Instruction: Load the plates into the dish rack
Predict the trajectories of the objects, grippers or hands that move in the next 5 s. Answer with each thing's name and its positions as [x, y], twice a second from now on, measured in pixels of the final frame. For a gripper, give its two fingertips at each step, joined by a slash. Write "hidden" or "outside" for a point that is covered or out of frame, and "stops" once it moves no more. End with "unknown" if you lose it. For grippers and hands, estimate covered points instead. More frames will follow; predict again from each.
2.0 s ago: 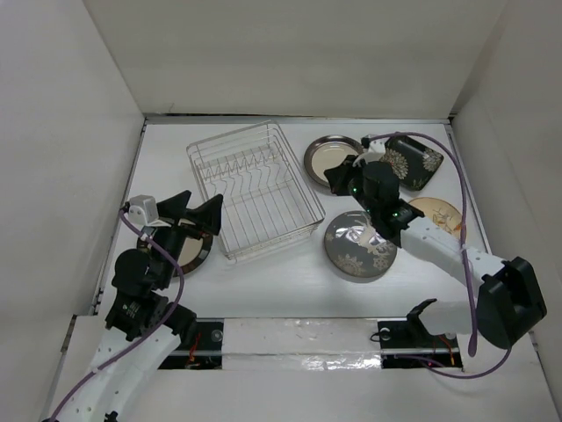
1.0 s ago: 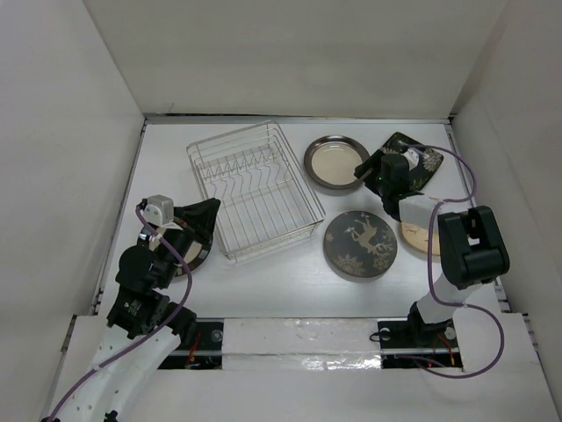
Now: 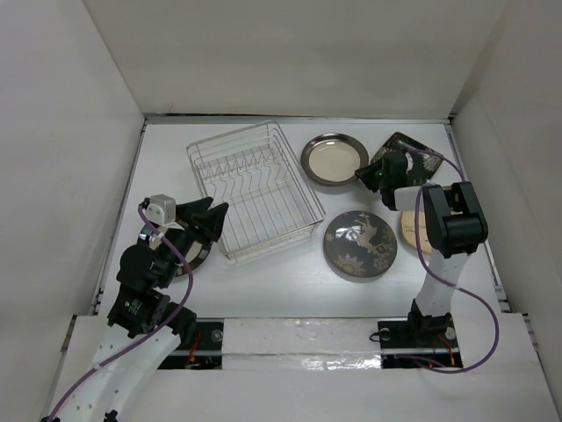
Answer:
cream plate with gray rim: [335, 160] [338, 150] [337, 122] [298, 137] [292, 134] [289, 141] [280, 147] stops
robot's left gripper: [213, 197]/[226, 202] [213, 197]/[228, 202] [213, 197]/[228, 202] [213, 196]/[229, 202] [212, 196]/[230, 202] [212, 196]/[229, 202] [212, 196]/[229, 202] [212, 196]/[230, 202] [212, 196]/[230, 202] [209, 197]/[228, 202] [196, 195]/[217, 196]
robot's right gripper: [358, 172]/[359, 173] [363, 157]/[364, 158] [361, 116]/[363, 116] [314, 117]/[315, 117] [304, 111]/[305, 111] [298, 109]/[299, 108] [286, 116]/[287, 116] [274, 126]/[278, 123] [269, 122]/[286, 115] [410, 123]/[410, 123] [409, 145]/[411, 146]

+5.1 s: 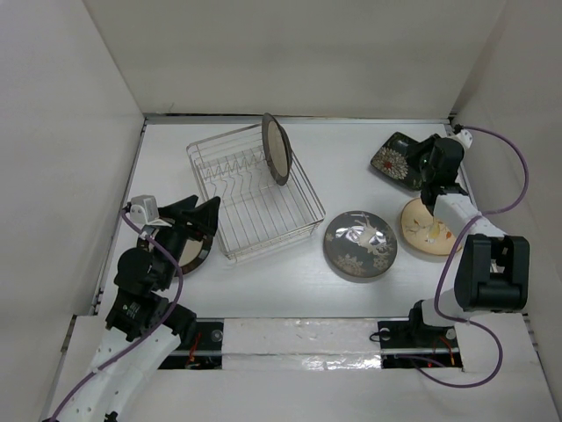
black square floral plate: [407, 161] [407, 161] [407, 161] [407, 161] [406, 160] [403, 159] [394, 133] [360, 79] [273, 88] [255, 129] [269, 130]
robot's left gripper: [197, 195]/[218, 196] [198, 195]/[220, 196] [201, 196]/[223, 197] stops
robot's right gripper: [410, 146]/[411, 147] [410, 147]/[417, 153] [417, 165]/[430, 178] [432, 167]/[443, 181] [420, 166]/[427, 177] [421, 170]/[421, 170] [417, 150]/[417, 150] [392, 76]/[393, 76] [298, 77]/[299, 77] [275, 116]/[276, 115] [289, 116]/[290, 116]

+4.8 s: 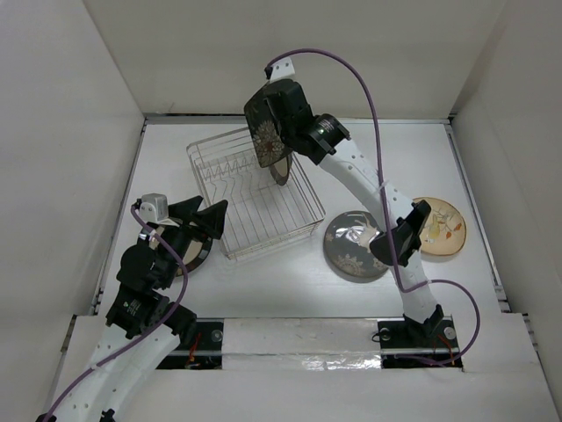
black square floral plate: [269, 125] [270, 137] [269, 149] [266, 154] [266, 157] [265, 158] stops
gray reindeer plate: [360, 244] [360, 244] [360, 244] [360, 244] [360, 244] [360, 244] [360, 244] [360, 244] [360, 244] [357, 242] [348, 232]
robot's left gripper: [202, 196]/[225, 199] [202, 196]/[226, 200] [203, 196]/[227, 200] [203, 196]/[227, 200] [204, 196]/[227, 200] [204, 196]/[227, 200] [204, 196]/[227, 200] [215, 199]/[217, 200] [208, 198]/[221, 201] stops
robot's right gripper: [288, 112]/[289, 112] [286, 126]/[287, 125] [284, 132]/[285, 132] [280, 140]/[281, 139] [271, 142]/[274, 140] [262, 144]/[275, 137] [308, 133]/[308, 133] [390, 226]/[403, 236] [388, 245]/[398, 258] [382, 239]/[389, 247] [379, 235]/[379, 235]

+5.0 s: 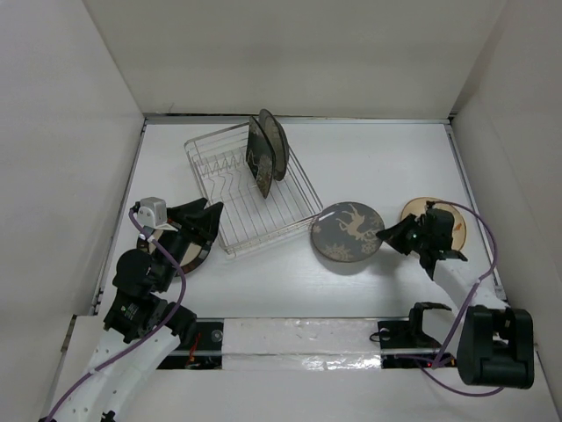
gray reindeer plate: [348, 232] [370, 186] [317, 134] [245, 113] [249, 130] [249, 145] [250, 152] stops
robot's left gripper: [207, 198]/[221, 201] [208, 197]/[222, 200] [206, 197]/[221, 199] [196, 197]/[211, 198] [197, 197]/[212, 199] [198, 197]/[214, 199] [199, 197]/[214, 199] [199, 197]/[215, 199] [205, 199]/[207, 199] [201, 199]/[212, 201] [200, 200]/[212, 202]
robot's right gripper: [379, 235]/[379, 235] [413, 211]/[413, 211] [337, 122]/[337, 122] [267, 96]/[267, 96] [262, 113]/[262, 113] [261, 130]/[261, 130] [259, 145]/[259, 145] [250, 148]/[267, 143] [426, 194]/[430, 198] [467, 241]/[471, 266] [442, 235]/[445, 249]

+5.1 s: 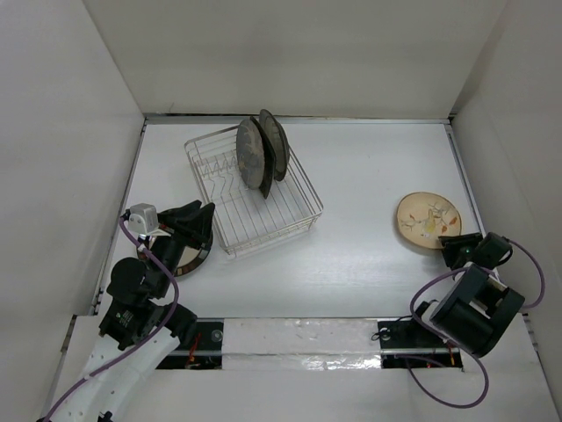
tan bird plate: [429, 221] [397, 184] [333, 151] [250, 120] [234, 119] [239, 138] [238, 148] [241, 149] [238, 163] stops
robot's left gripper: [200, 200]/[212, 202] [201, 200]/[214, 202] [203, 200]/[205, 200] [193, 199]/[200, 199] [194, 199]/[201, 199] [194, 199]/[202, 199] [195, 199]/[202, 199] [195, 199]/[203, 199] [194, 198]/[202, 199] [192, 198]/[200, 198] [199, 194]/[204, 193]
robot's right gripper: [439, 237]/[441, 245] [427, 222]/[427, 222] [345, 118]/[345, 118] [261, 96]/[262, 96] [257, 114]/[257, 114] [256, 130]/[256, 130] [253, 146]/[253, 146] [252, 154]/[253, 154] [245, 172]/[247, 172] [236, 177]/[251, 173] [269, 197]/[269, 197]

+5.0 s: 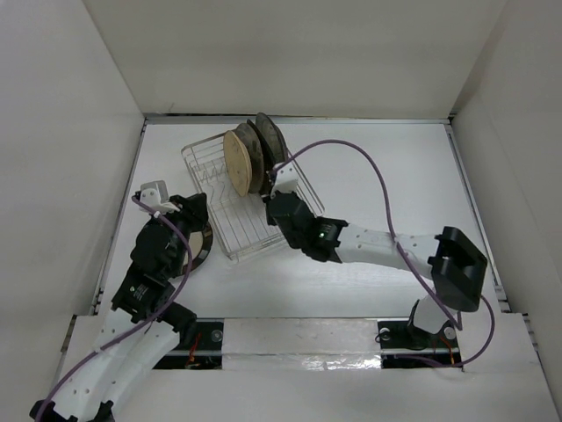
cream plate with dark striped rim: [175, 243] [175, 243] [175, 243] [175, 243] [172, 231] [167, 217] [167, 217] [167, 217] [167, 217] [167, 212] [162, 213]
robot's left gripper: [199, 194]/[204, 193] [170, 204]/[175, 201] [156, 225]/[166, 214] [171, 232]/[172, 230] [166, 210]/[168, 209] [157, 190]/[158, 188] [164, 223]/[166, 217] [170, 255]/[174, 231] [173, 252]/[172, 232] [172, 240]/[171, 234] [160, 238]/[160, 235]
robot's right gripper: [269, 197]/[269, 197] [293, 211]/[293, 211] [308, 207]/[308, 207] [312, 205]/[314, 204] [317, 202]/[319, 201] [317, 203]/[319, 202] [318, 203]/[320, 202] [326, 200]/[329, 199] stops

